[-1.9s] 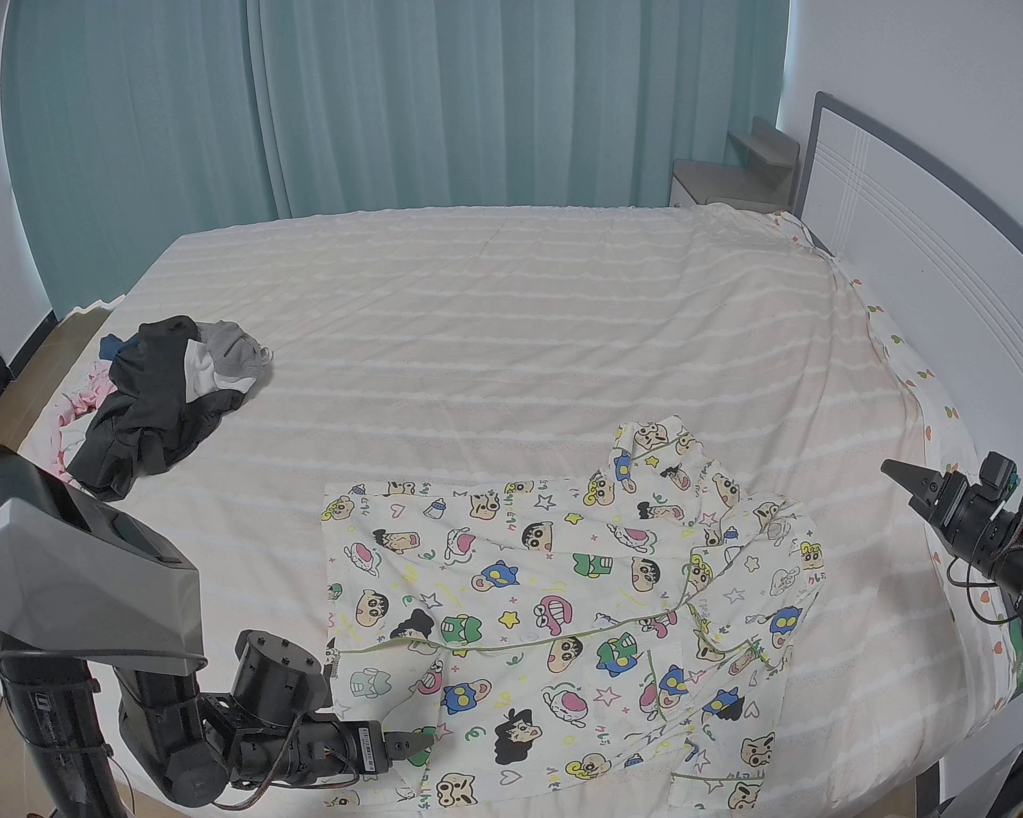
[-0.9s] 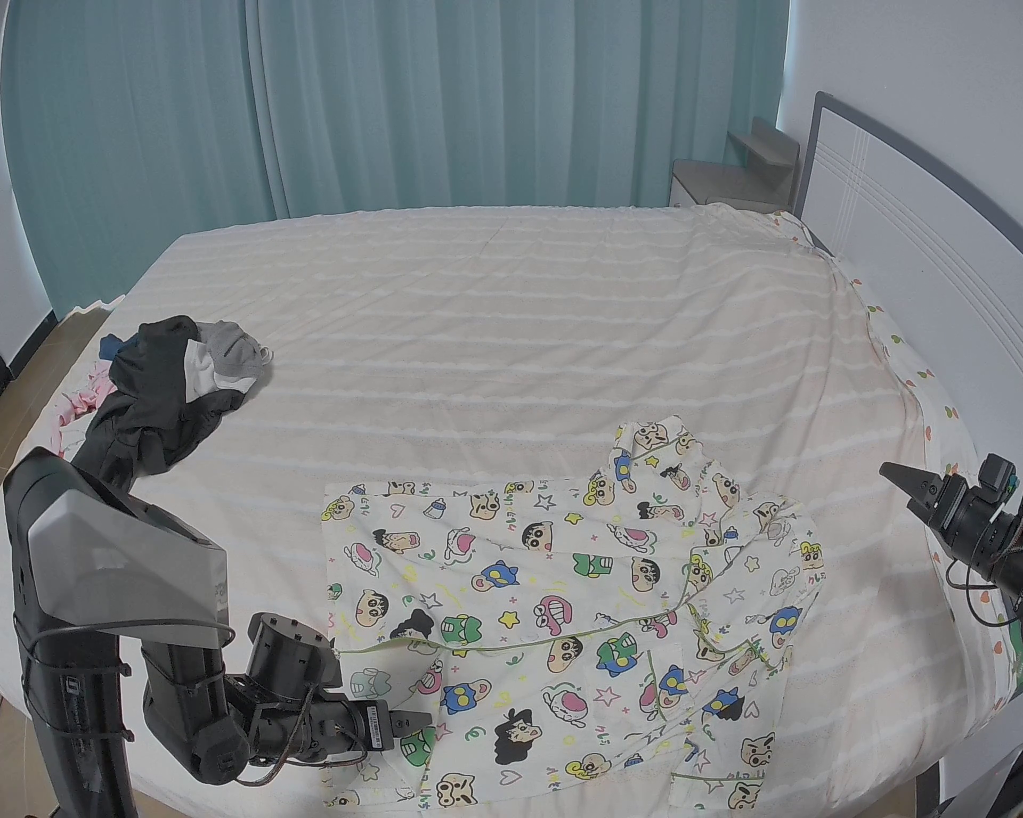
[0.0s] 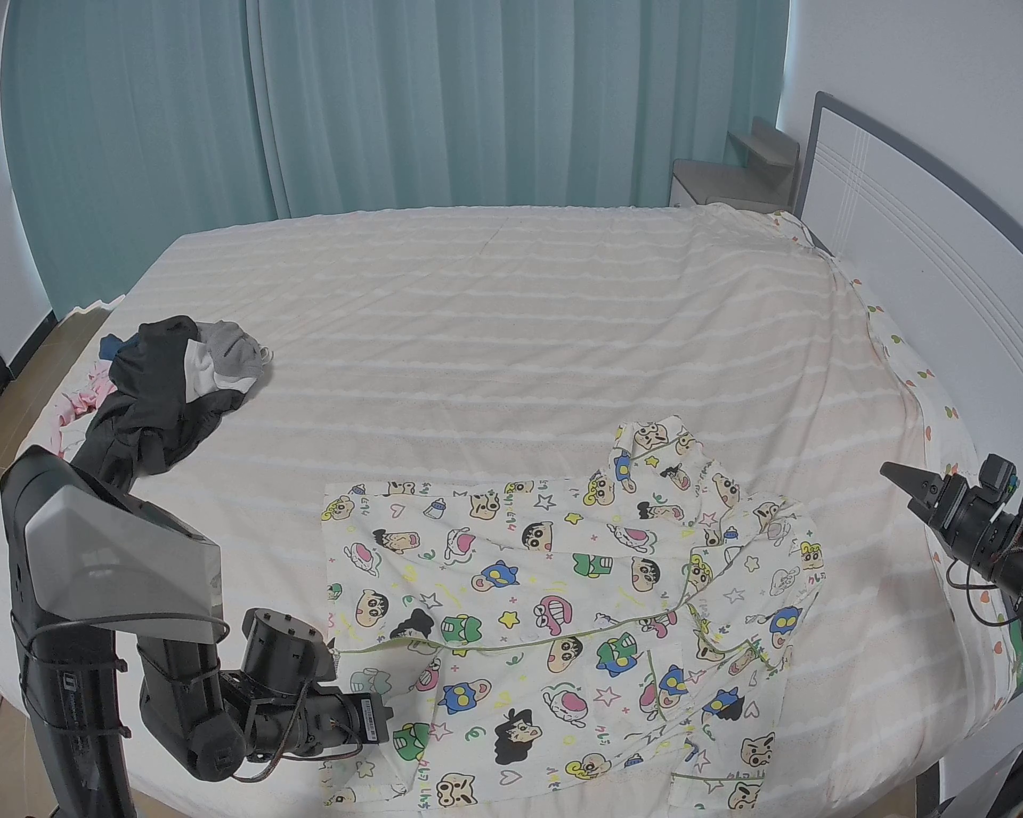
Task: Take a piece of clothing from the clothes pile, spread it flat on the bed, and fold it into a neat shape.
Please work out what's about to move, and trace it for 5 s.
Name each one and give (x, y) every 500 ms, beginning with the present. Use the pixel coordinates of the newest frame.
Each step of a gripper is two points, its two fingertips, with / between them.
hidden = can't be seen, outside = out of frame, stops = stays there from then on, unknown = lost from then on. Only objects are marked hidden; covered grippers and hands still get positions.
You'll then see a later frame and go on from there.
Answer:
white cartoon-print pajama shirt: (575, 631) (572, 631) (571, 629) (571, 629) (571, 629) (571, 627) (569, 594) (566, 553) (564, 539) stops
robot's left gripper: (386, 710)/(390, 710) (354, 668)/(357, 668) (328, 629)/(330, 629) (320, 625)/(339, 622) (310, 644)/(369, 638) (294, 639)/(345, 619) (279, 621)/(317, 580) (284, 622)/(319, 577) (292, 629)/(326, 582) (295, 636)/(330, 589) (296, 638)/(331, 592)
robot's right gripper: (887, 460)/(913, 495) (886, 462)/(912, 497) (886, 462)/(912, 497) (886, 462)/(912, 497) (888, 460)/(914, 495) (881, 482)/(904, 514) (855, 544)/(887, 556) (787, 619)/(825, 620) (731, 631)/(775, 634) (707, 638)/(753, 640) (740, 639)/(742, 640)

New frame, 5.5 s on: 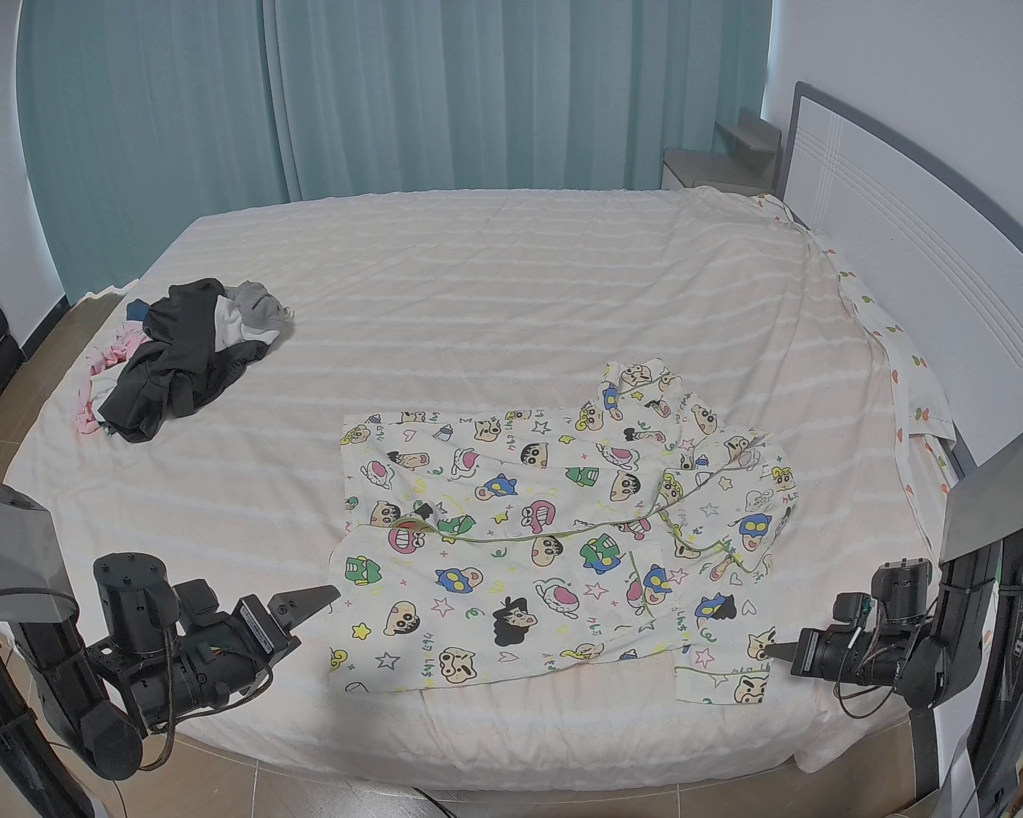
robot's left gripper: (296, 638)/(331, 592) (295, 638)/(331, 592) (296, 638)/(331, 592) (296, 639)/(331, 592) (296, 640)/(332, 594) (296, 640)/(332, 594) (296, 640)/(332, 594) (296, 641)/(332, 595) (296, 641)/(332, 595) (298, 645)/(337, 600) (294, 693)/(355, 660)
robot's right gripper: (767, 642)/(768, 642) (765, 655)/(769, 656) (725, 657)/(768, 660) (709, 659)/(741, 660) (744, 668)/(747, 668) (764, 676)/(767, 677) (769, 685)/(771, 686) (777, 699)/(779, 699) (781, 713)/(783, 713) (760, 701)/(802, 702) (766, 656)/(806, 668)

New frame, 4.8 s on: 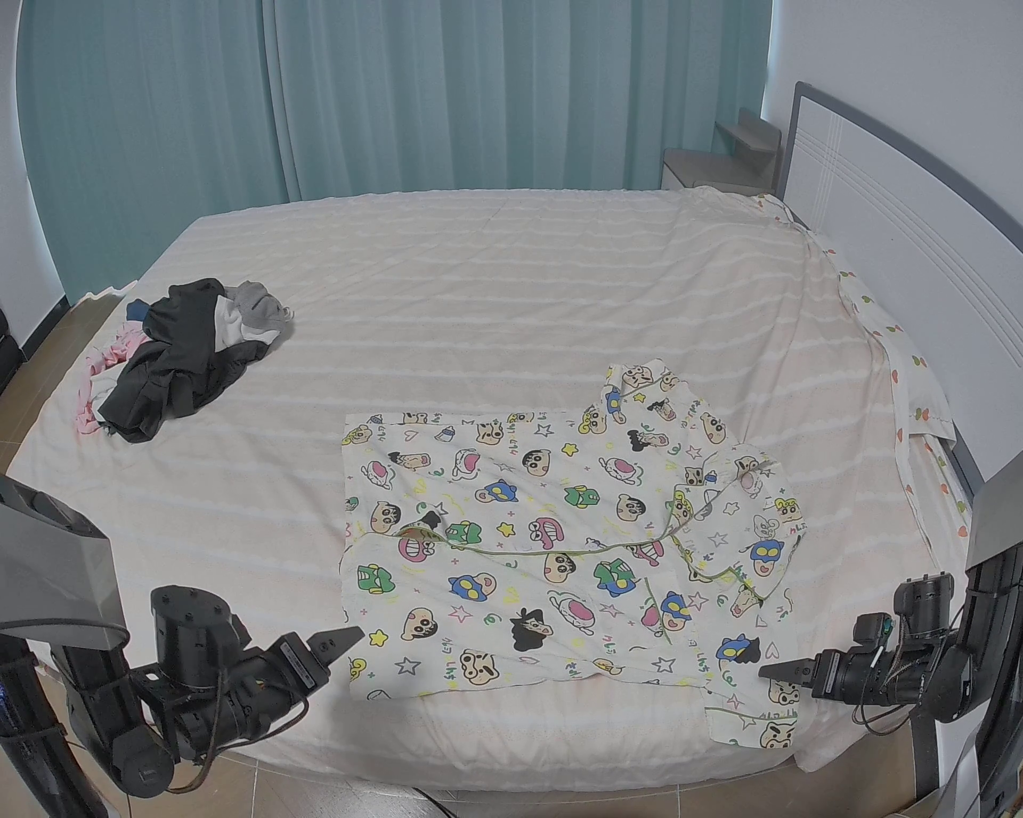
robot's left gripper: (306, 672)/(355, 630) (302, 705)/(369, 679) (311, 691)/(378, 669) (337, 681)/(401, 658) (352, 671)/(415, 646) (365, 676)/(406, 663) (381, 676)/(384, 676) (364, 680)/(367, 679) (356, 679)/(359, 678) (355, 678)/(359, 677) (344, 685)/(347, 684)
robot's right gripper: (762, 668)/(805, 678) (769, 644)/(809, 658) (772, 633)/(811, 648) (777, 623)/(815, 640) (776, 623)/(815, 640) (776, 623)/(814, 640) (775, 627)/(813, 644) (771, 644)/(811, 657) (749, 683)/(794, 681) (731, 698)/(759, 694) (744, 702)/(746, 702)

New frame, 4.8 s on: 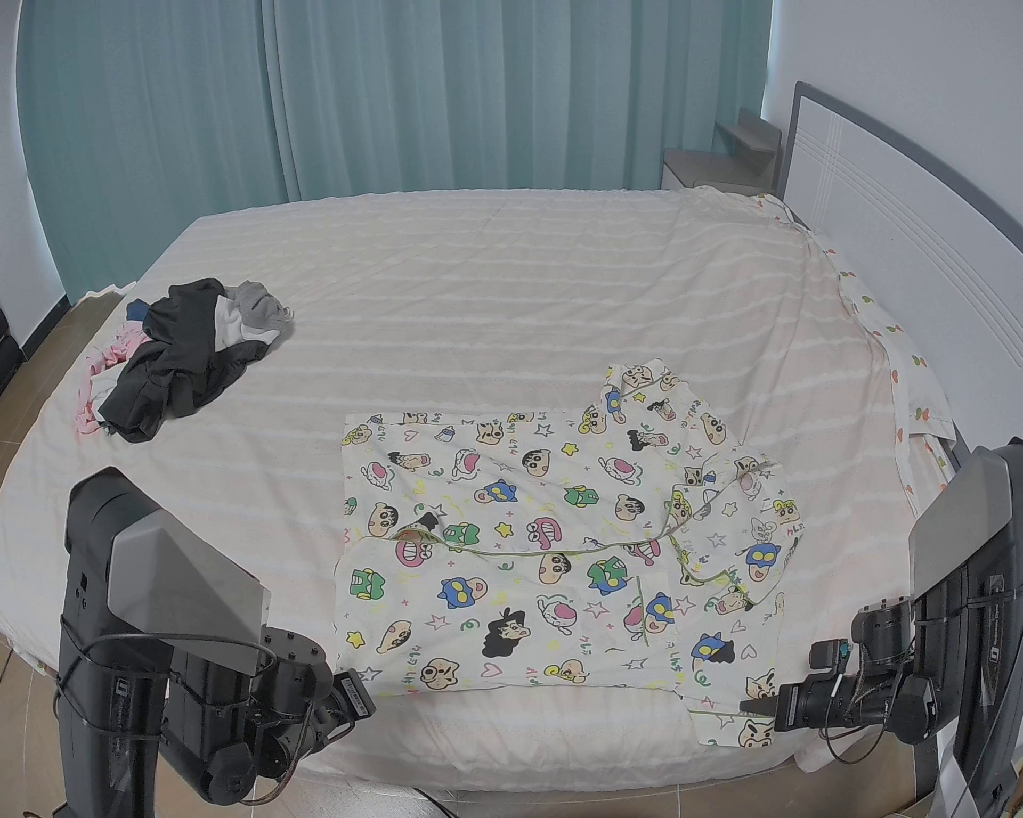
white cartoon-print pajama shirt: (572, 553) (569, 561) (572, 562) (575, 573) (575, 580) (575, 573) (575, 559) (575, 548) (575, 541) (574, 534) (574, 532)
robot's left gripper: (347, 678)/(350, 677) (343, 698)/(347, 697) (352, 699)/(355, 698) (354, 713)/(357, 712) (351, 725)/(354, 724) (352, 677)/(355, 675) (345, 643)/(348, 641) (359, 613)/(362, 611) (365, 586)/(368, 584) (348, 563)/(350, 561) (353, 564)/(356, 562)
robot's right gripper: (743, 700)/(745, 699) (747, 729)/(749, 729) (761, 732)/(763, 732) (768, 739)/(770, 739) (778, 753)/(780, 753) (783, 705)/(784, 705) (776, 646)/(778, 646) (765, 604)/(766, 604) (737, 562)/(739, 562) (723, 541)/(725, 541) (722, 529)/(724, 529)

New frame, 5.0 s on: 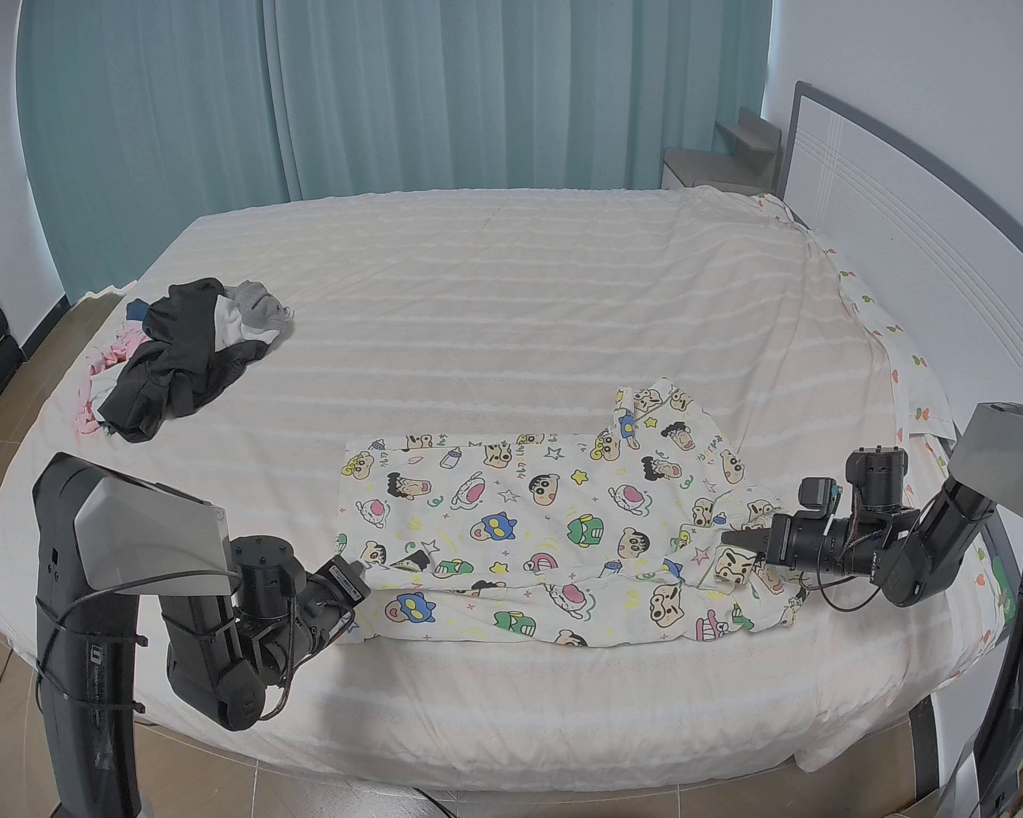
robot's left gripper: (353, 564)/(356, 562) (330, 580)/(373, 542) (299, 571)/(347, 530) (293, 567)/(341, 526) (271, 570)/(317, 526) (279, 599)/(307, 543) (269, 614)/(292, 555) stops
robot's right gripper: (722, 529)/(724, 529) (728, 529)/(729, 529) (740, 523)/(742, 523) (726, 513)/(757, 525) (763, 492)/(796, 514) (763, 506)/(792, 545) (727, 528)/(760, 572) (717, 540)/(752, 583) (716, 543)/(738, 570) (732, 550)/(734, 551) (731, 545)/(733, 547)

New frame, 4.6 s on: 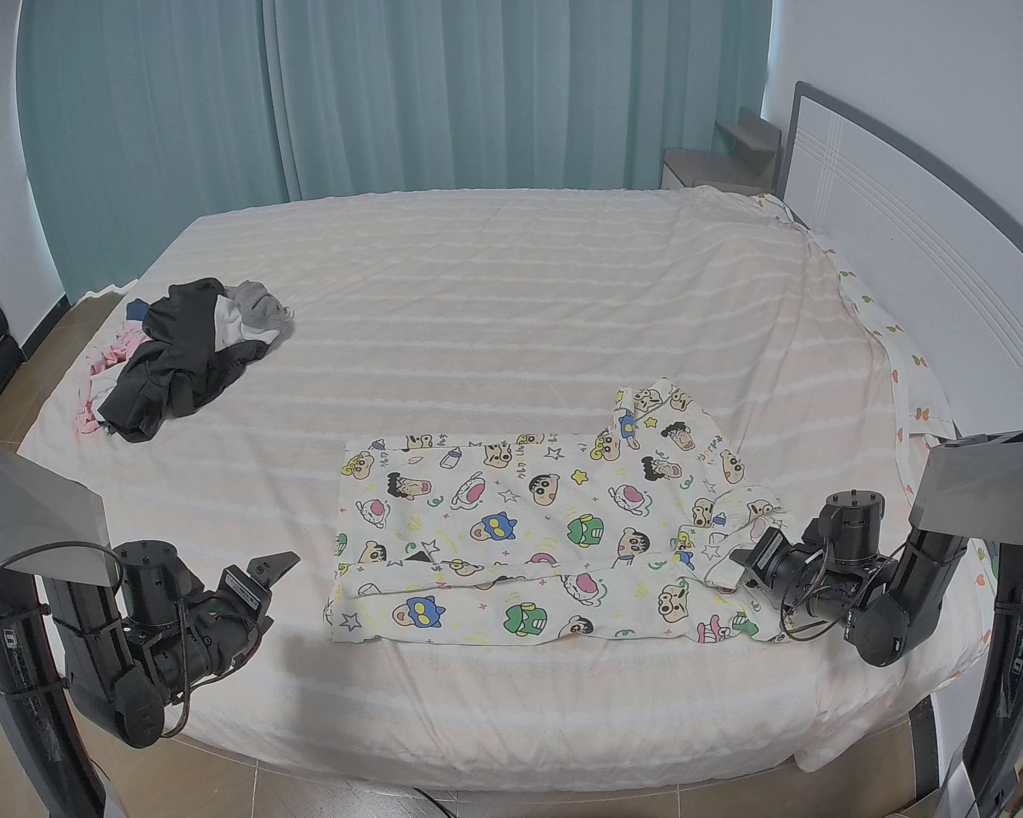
robot's right gripper: (733, 547)/(734, 549) (732, 541)/(734, 543) (735, 552)/(737, 554) (730, 602)/(732, 604) (695, 602)/(745, 641) (727, 558)/(770, 605) (731, 551)/(770, 599) (752, 575)/(753, 577) (750, 597)/(752, 599) (737, 598)/(777, 637) (729, 575)/(773, 612)

